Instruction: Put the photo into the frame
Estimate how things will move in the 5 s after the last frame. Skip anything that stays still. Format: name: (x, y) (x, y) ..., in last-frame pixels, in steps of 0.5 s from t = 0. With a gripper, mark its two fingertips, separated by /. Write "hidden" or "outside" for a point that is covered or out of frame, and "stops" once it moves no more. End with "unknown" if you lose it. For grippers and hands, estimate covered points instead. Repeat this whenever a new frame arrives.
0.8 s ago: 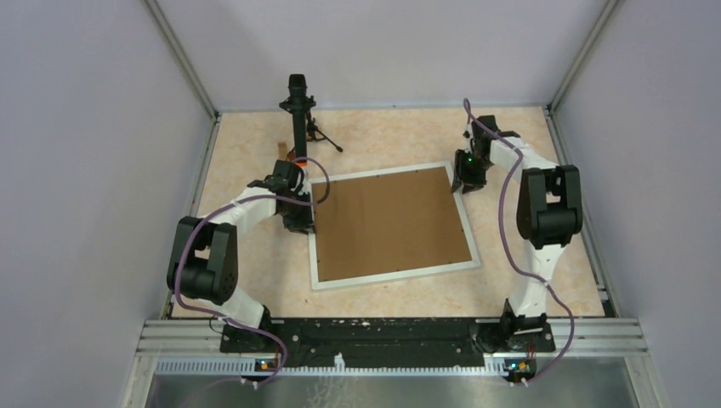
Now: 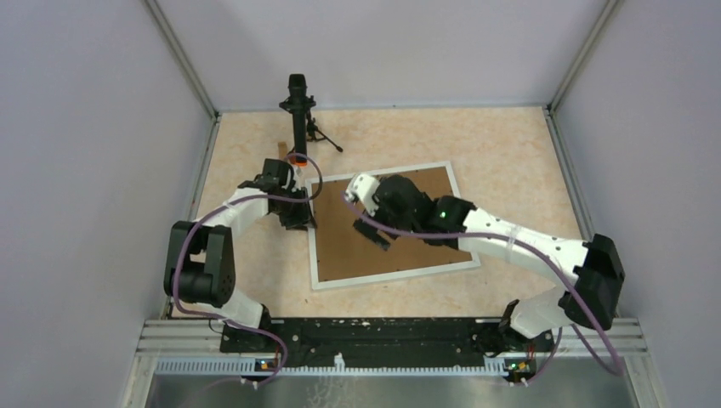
white picture frame with photo: (389, 223) (389, 223) (389, 223) (389, 223) (390, 222) (399, 214) (399, 213) (401, 206) (403, 193) (404, 187) (405, 184)
robot's left gripper: (308, 228)/(316, 225) (304, 230)/(324, 222) (308, 230)/(328, 221) (308, 230)/(328, 221) (306, 227)/(322, 214) (319, 259)/(330, 243) (330, 265)/(336, 252) (337, 253)/(339, 246) (338, 230)/(339, 225) (337, 219)/(338, 213) (336, 214)/(338, 208)
robot's right gripper: (373, 231)/(389, 205) (374, 288)/(371, 270) (371, 287)/(369, 273) (366, 281)/(365, 275) (373, 279)/(373, 274) (382, 269)/(382, 264) (381, 269)/(382, 264) (383, 261)/(384, 257) (366, 272)/(381, 238) (374, 243)/(393, 220) (381, 226)/(388, 217)

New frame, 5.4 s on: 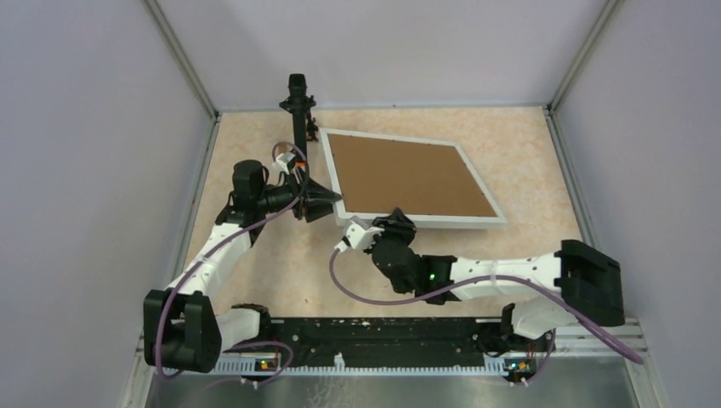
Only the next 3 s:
white picture frame with photo: (406, 177) (438, 146) (454, 119) (483, 137) (482, 143) (481, 147) (480, 151)
robot's left gripper: (338, 206)/(340, 195) (320, 165)/(329, 162) (312, 168)/(326, 166) (317, 179)/(330, 174) (322, 194)/(333, 187) (324, 202)/(334, 194) (316, 191)/(331, 188)
robot's right gripper: (391, 215)/(397, 207) (435, 183)/(445, 177) (459, 150)/(470, 148) (515, 153)/(519, 158) (513, 177)/(516, 183) (510, 187)/(512, 195) (510, 171)/(533, 194)

